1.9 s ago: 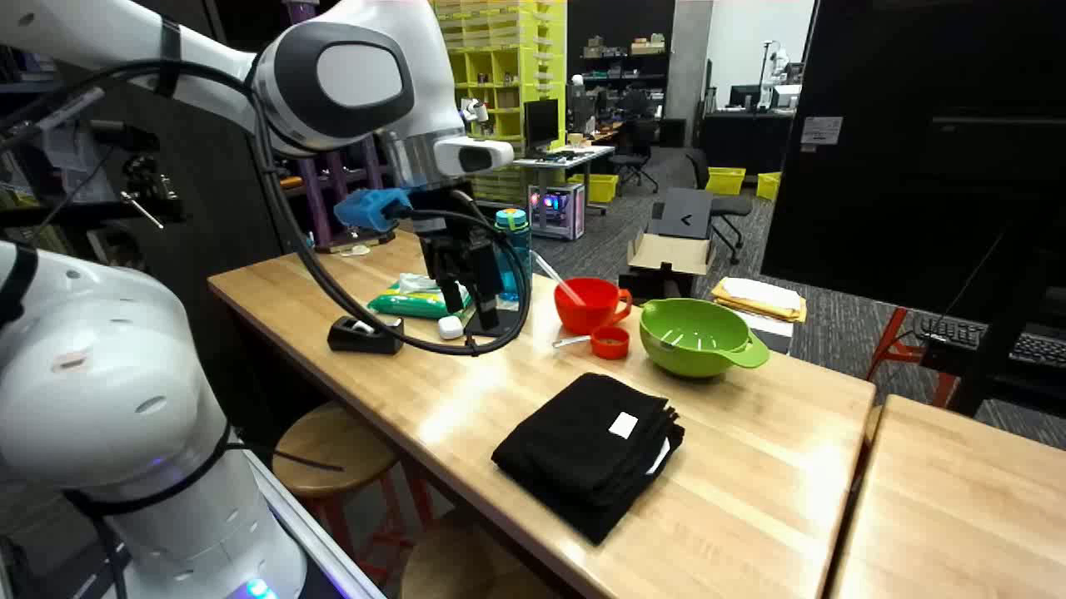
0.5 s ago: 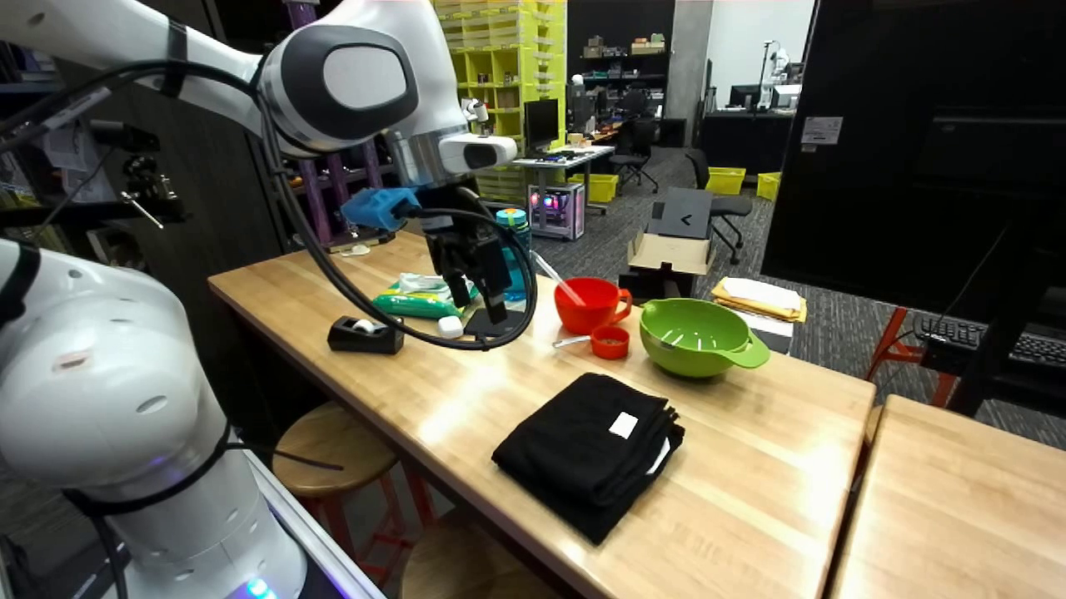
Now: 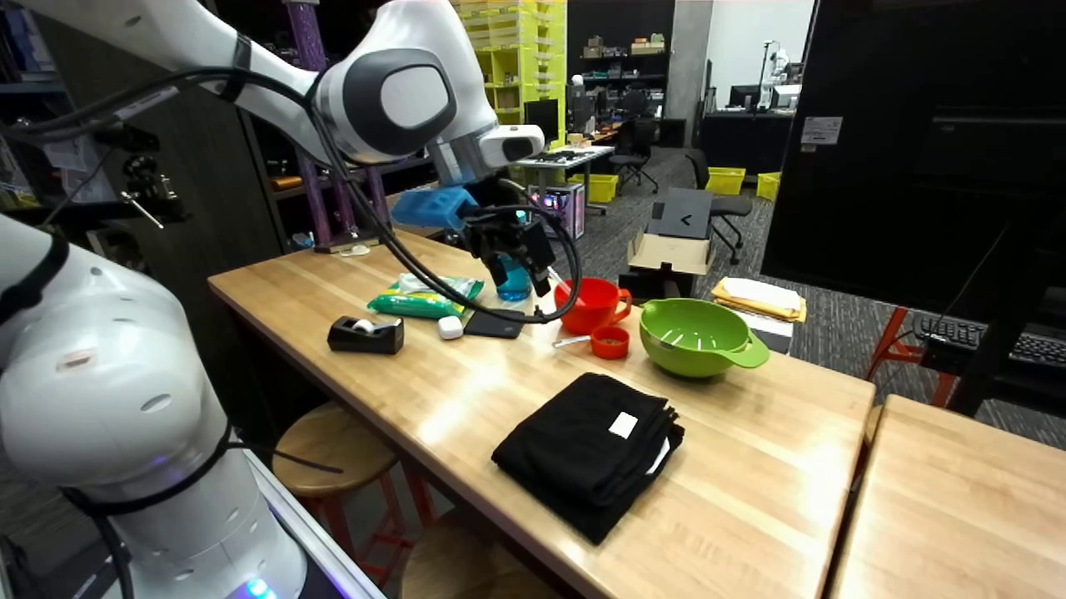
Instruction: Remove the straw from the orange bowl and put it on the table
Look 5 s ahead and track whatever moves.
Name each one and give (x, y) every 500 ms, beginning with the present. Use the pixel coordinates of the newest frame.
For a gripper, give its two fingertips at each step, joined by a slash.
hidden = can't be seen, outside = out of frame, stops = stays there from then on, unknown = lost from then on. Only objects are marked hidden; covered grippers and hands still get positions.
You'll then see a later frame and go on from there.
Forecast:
gripper: (545, 294)/(505, 285) (567, 271)/(525, 265) (567, 262)/(525, 257) (568, 262)/(527, 257) (573, 262)/(531, 257) (590, 252)/(547, 248) (576, 251)/(536, 244) (588, 253)/(553, 239) (583, 245)/(556, 223) (566, 252)/(553, 222) (558, 241)/(552, 210)

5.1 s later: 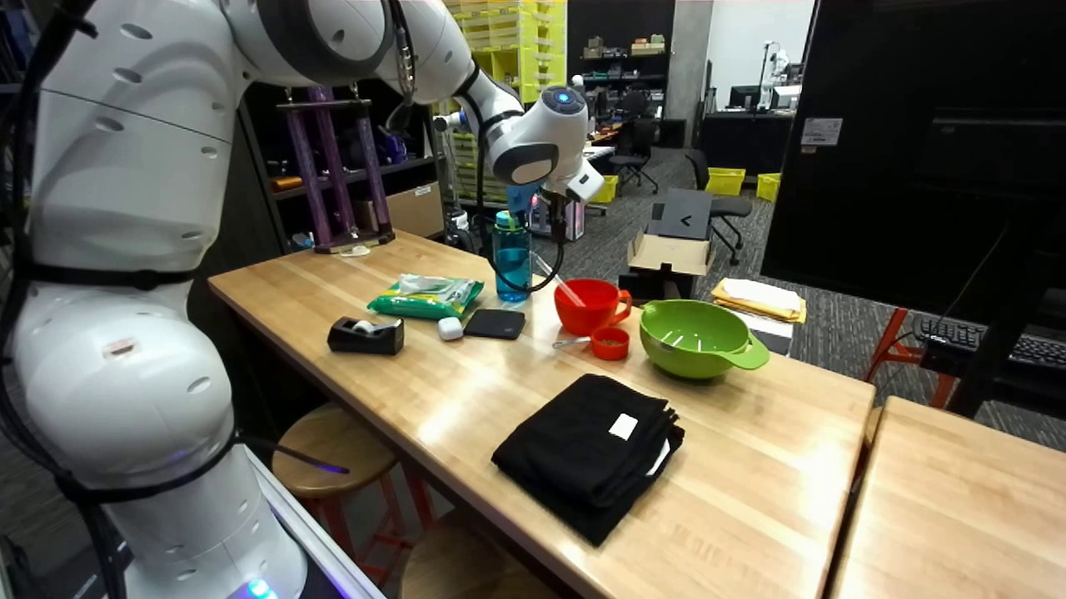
white straw: (563, 285) (563, 285) (563, 285) (563, 285) (563, 285) (563, 285) (564, 285) (568, 287) (573, 289) (577, 276) (581, 262)
gripper: (556, 241)/(552, 210) (553, 246)/(553, 215) (542, 250)/(546, 219) (537, 264)/(545, 232) (539, 274)/(548, 243) (545, 280)/(555, 250) (550, 283)/(559, 253) (550, 283)/(558, 252) (547, 276)/(552, 255) (547, 267)/(548, 262) (547, 258)/(548, 257)

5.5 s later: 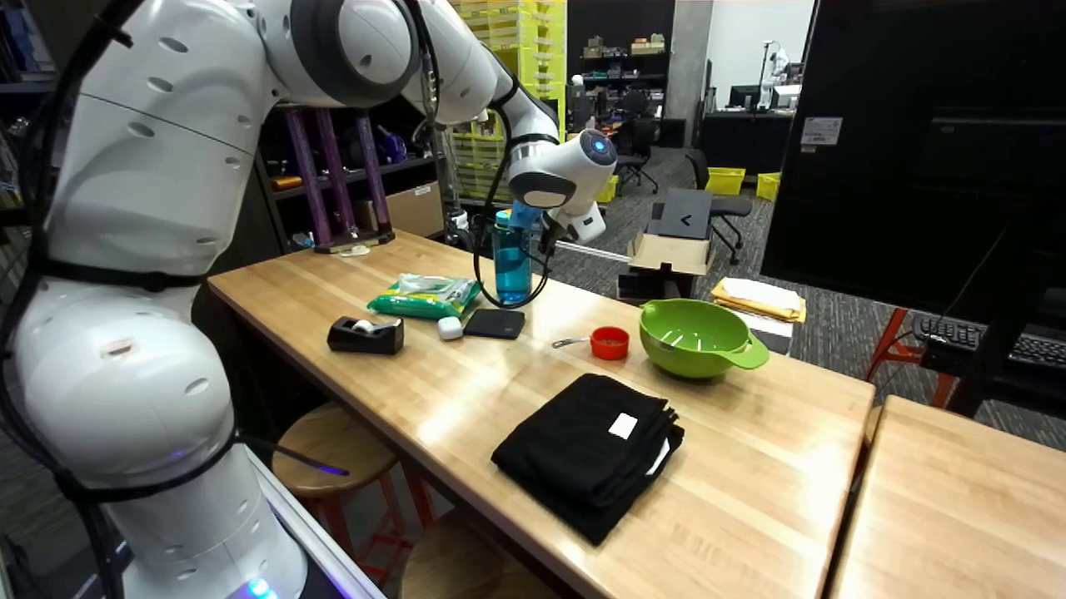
white straw: (585, 250) (577, 250) (573, 251) (585, 249) (604, 248) (617, 249) (627, 257) (637, 269) (615, 276) (554, 287) (556, 307)
gripper: (541, 249)/(541, 248) (529, 247)/(529, 246) (521, 250)/(521, 248) (530, 250)/(530, 248) (546, 247)/(546, 246) (554, 242)/(554, 240) (564, 242)/(565, 241) (574, 248)/(575, 246) (551, 254)/(551, 253) (501, 280)/(502, 279) (500, 321)/(500, 320)

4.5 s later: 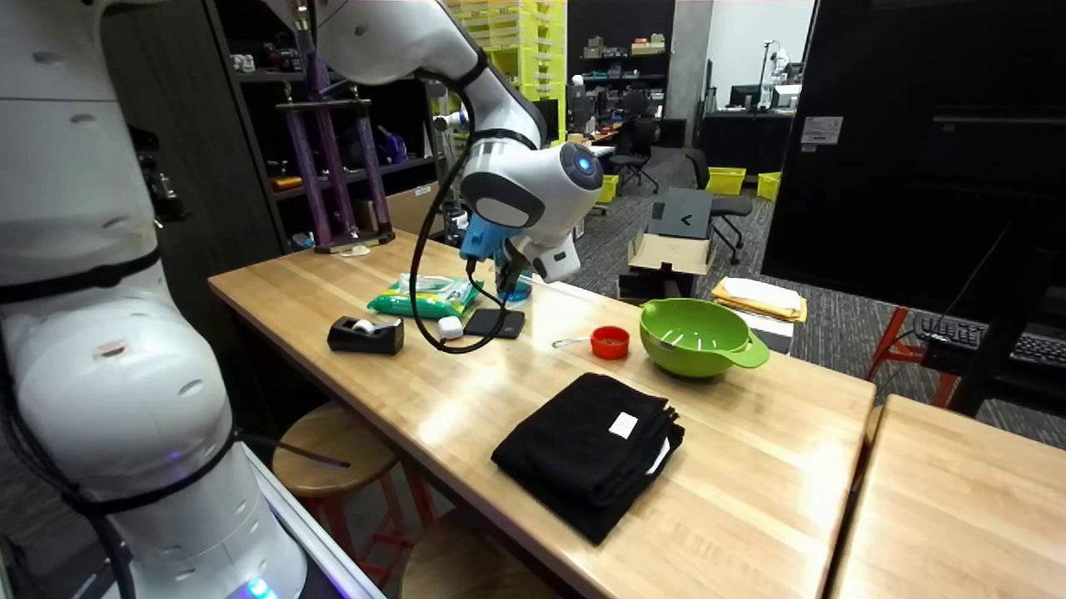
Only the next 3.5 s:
white straw: (550, 288) (558, 308) (571, 304) (568, 307) (557, 321) (547, 332) stops
gripper: (500, 283)/(500, 281) (501, 323)/(501, 322) (523, 335)/(522, 334) (536, 337)/(535, 337) (531, 337)/(529, 337) (535, 336)/(517, 331) (547, 326)/(510, 317) (551, 290)/(521, 277)

